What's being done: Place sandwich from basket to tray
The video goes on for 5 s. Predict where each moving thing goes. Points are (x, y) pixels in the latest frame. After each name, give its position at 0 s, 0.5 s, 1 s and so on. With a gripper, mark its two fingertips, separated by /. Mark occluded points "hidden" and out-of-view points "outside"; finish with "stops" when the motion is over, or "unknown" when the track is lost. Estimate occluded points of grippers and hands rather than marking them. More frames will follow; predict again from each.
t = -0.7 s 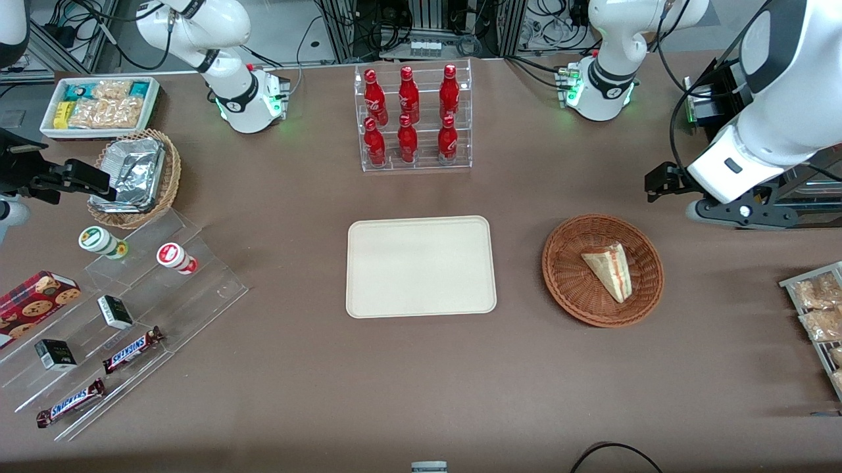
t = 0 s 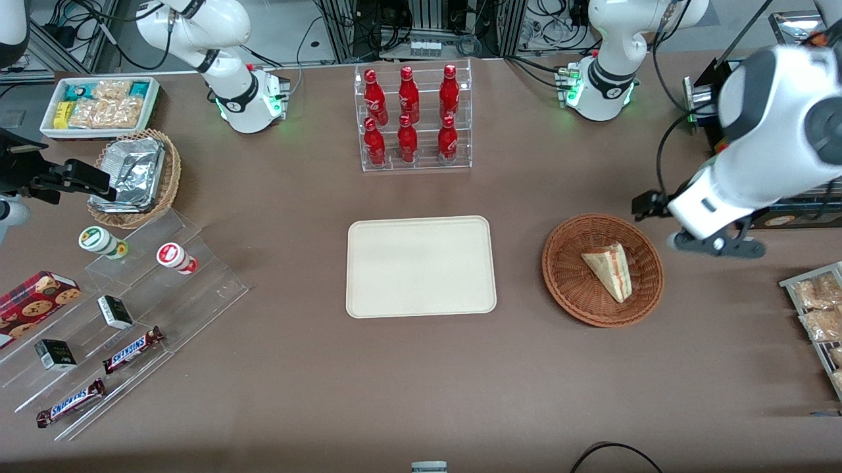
triangular sandwich: (609, 271) (609, 271) (609, 271) (611, 273) (612, 275) (613, 276) (574, 276) (523, 277) (468, 283) (436, 276) (424, 269)
gripper: (637, 218)/(685, 224) (612, 240)/(654, 245) (604, 249)/(642, 243) (604, 262)/(631, 242) (598, 263)/(622, 241) (604, 261)/(614, 253) (593, 255)/(598, 252) (521, 251)/(527, 249) (463, 261)/(469, 260) (430, 253)/(436, 251) (420, 244)/(425, 243)

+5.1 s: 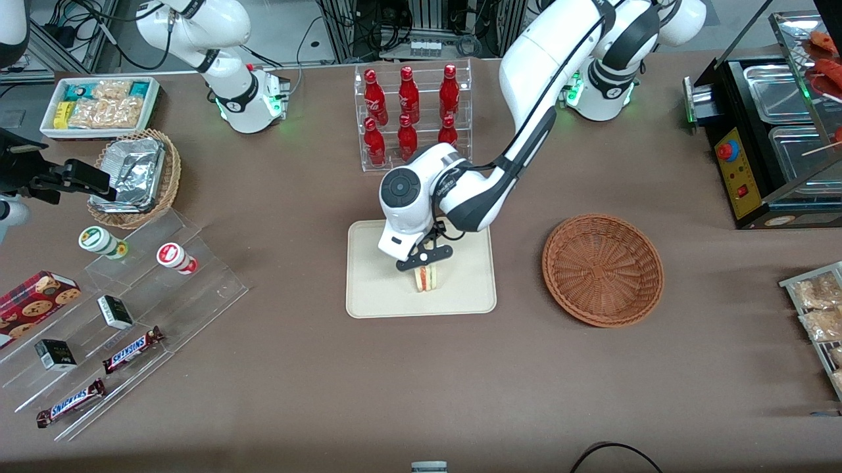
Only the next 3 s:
gripper: (419, 246)/(424, 244) (409, 253)/(429, 246) (411, 253)/(449, 242) (461, 266)/(500, 256) (545, 266)/(589, 262) (598, 240)/(644, 242) (665, 199)/(714, 206)

